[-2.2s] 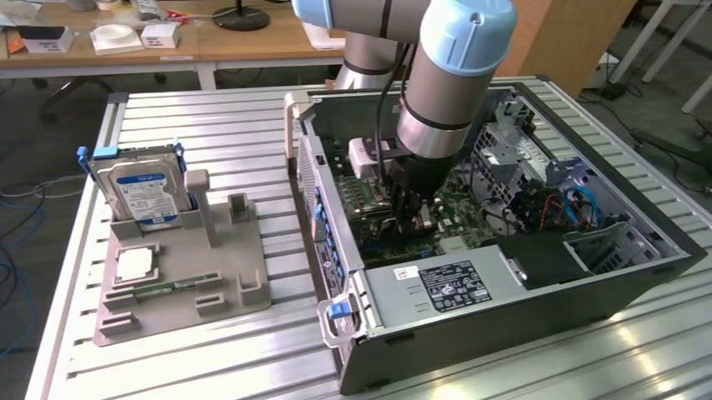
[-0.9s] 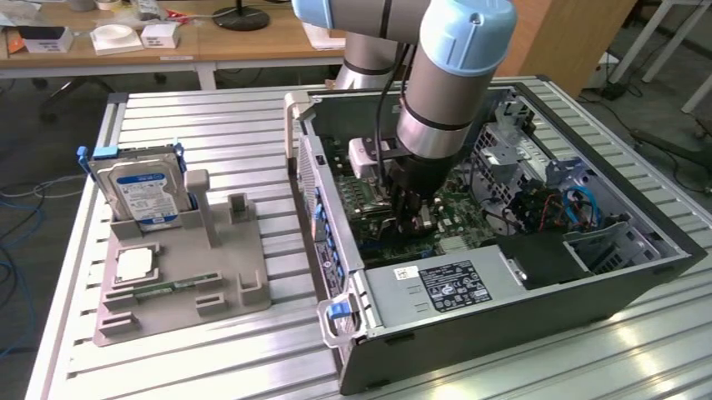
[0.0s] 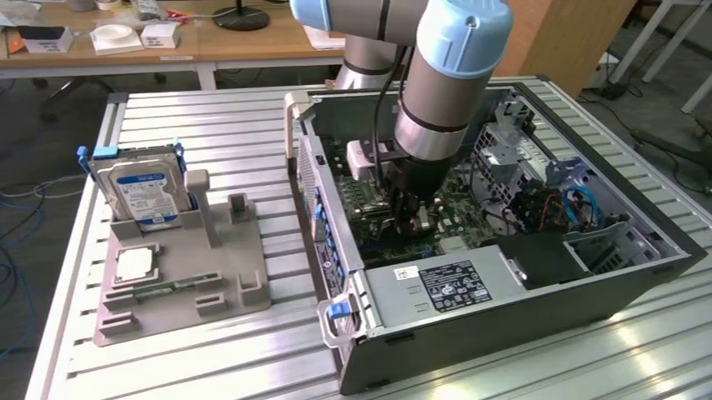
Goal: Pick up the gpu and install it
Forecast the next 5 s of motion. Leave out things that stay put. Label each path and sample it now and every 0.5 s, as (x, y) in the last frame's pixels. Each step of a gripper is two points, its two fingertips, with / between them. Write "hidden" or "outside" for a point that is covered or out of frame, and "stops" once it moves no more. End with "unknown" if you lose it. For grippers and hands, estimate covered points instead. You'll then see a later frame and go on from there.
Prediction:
gripper: (392, 230)/(396, 239) (392, 230)/(395, 240) (392, 230)/(395, 239) (391, 230)/(395, 240) (392, 227)/(396, 240) (393, 223)/(398, 235) (394, 219)/(399, 232) (396, 214)/(401, 227) (397, 209)/(402, 222) (398, 210)/(402, 220) (400, 214)/(400, 215)

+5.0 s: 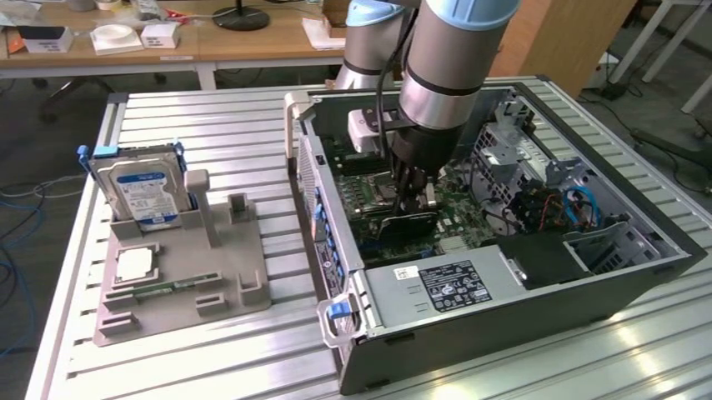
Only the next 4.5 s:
gripper: (400, 214)/(400, 215) (400, 215)/(400, 215) (400, 215)/(400, 215) (400, 215)/(400, 215) (393, 215)/(393, 215) (387, 216)/(388, 216) (380, 217)/(380, 217) (370, 219)/(370, 219) (362, 220)/(362, 220) (357, 220)/(357, 221)

